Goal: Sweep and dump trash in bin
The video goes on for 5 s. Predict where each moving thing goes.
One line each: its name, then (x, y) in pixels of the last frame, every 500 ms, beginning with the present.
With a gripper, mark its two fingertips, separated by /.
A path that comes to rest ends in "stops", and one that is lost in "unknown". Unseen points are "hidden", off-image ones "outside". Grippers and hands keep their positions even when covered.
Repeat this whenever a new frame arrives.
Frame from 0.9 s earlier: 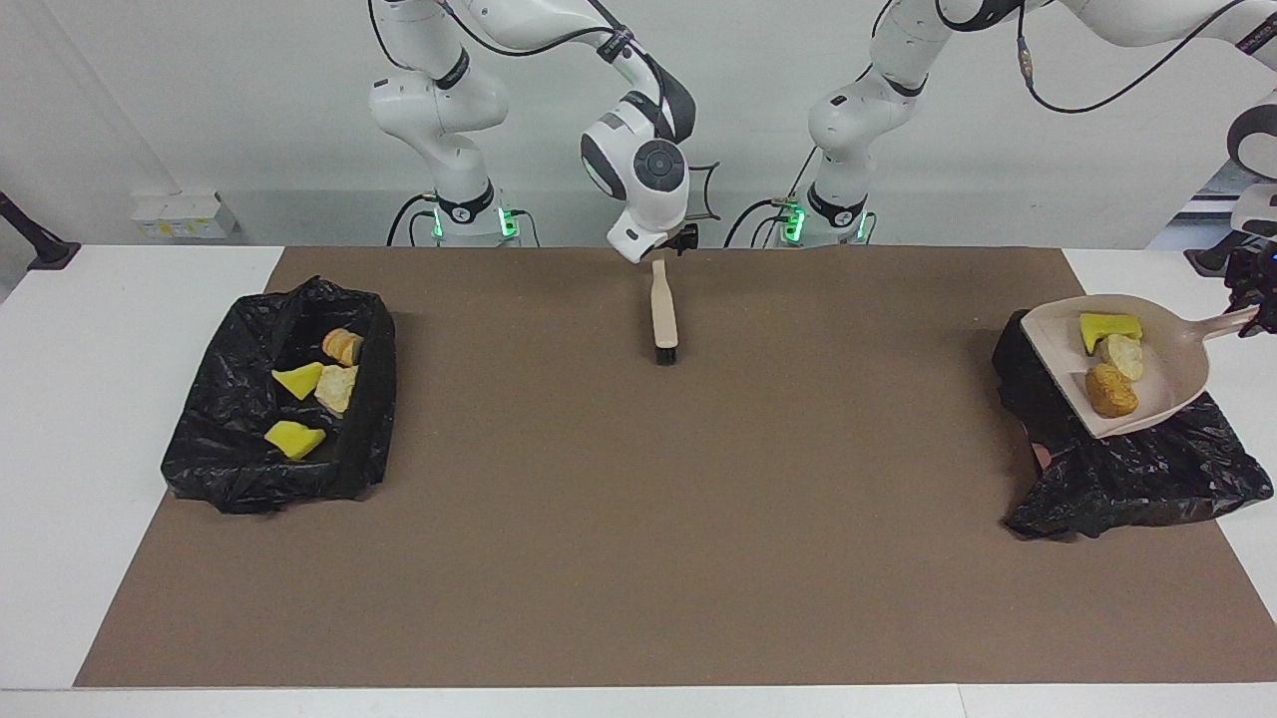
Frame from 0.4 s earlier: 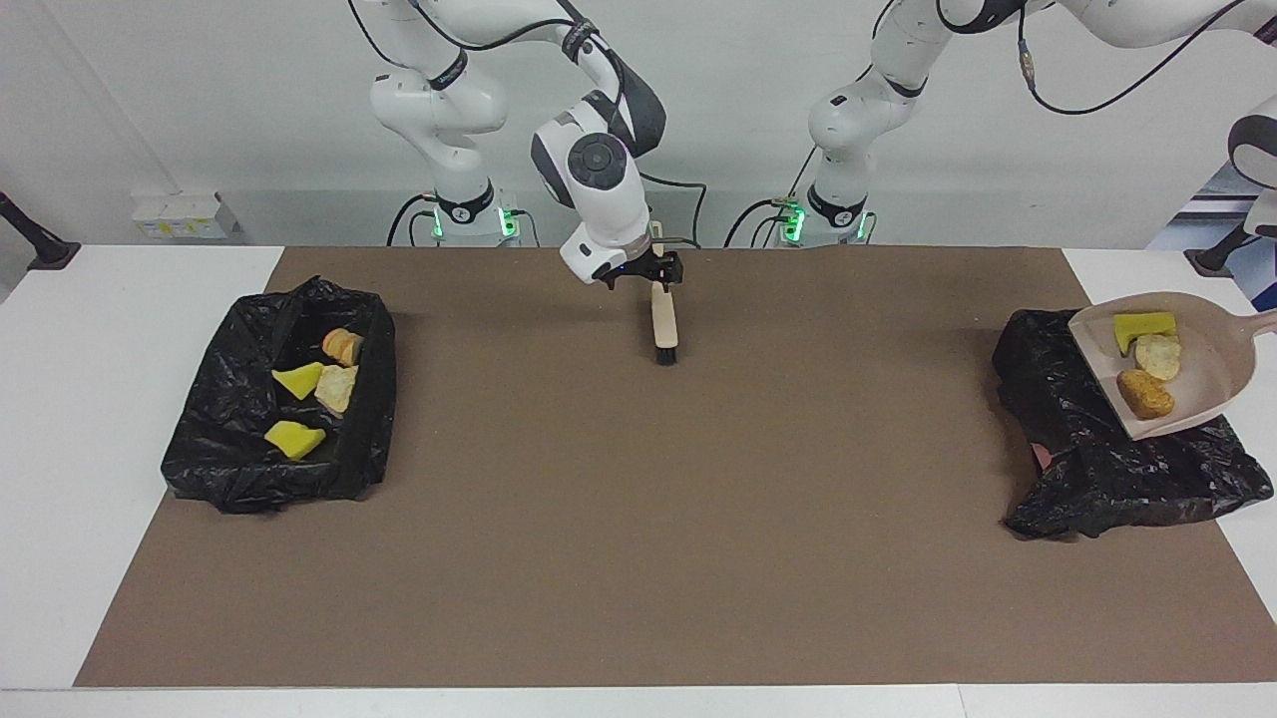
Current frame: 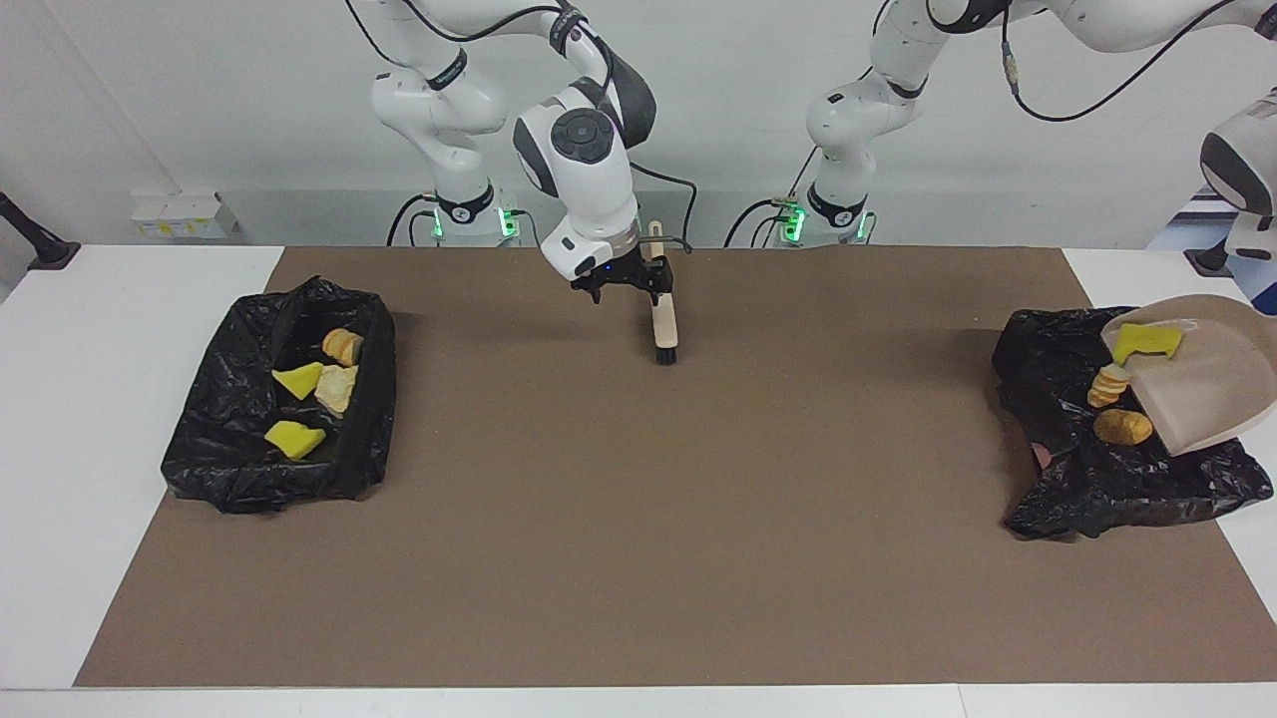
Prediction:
beige dustpan: (1203, 369) (1223, 351) (1164, 357) (1087, 390) (966, 412) (830, 425) (737, 456) (702, 483) stops
yellow and green sponge: (1147, 341) (1114, 359) hidden hidden (1093, 365) stops
pale ridged bread piece: (1109, 385) (1062, 373) (1062, 373) hidden (1062, 373) stops
golden brown bread roll: (1121, 425) (1110, 457) (1109, 457) hidden (1109, 457) stops
robot's left gripper: outside outside (1275, 262)/outside (1154, 293)/(1177, 304) (981, 310)/(1004, 316) (809, 321)/(830, 324) (708, 373)/(726, 374) (678, 402)/(697, 402) (699, 395)/(754, 391) (804, 414)/(860, 405) (922, 376)/(983, 375)
robot's right gripper: (599, 301)/(653, 303) (577, 311)/(634, 315) (451, 286)/(513, 296) (359, 236)/(425, 252) (338, 236)/(407, 250) (332, 240)/(400, 255) (328, 241)/(397, 254) stops

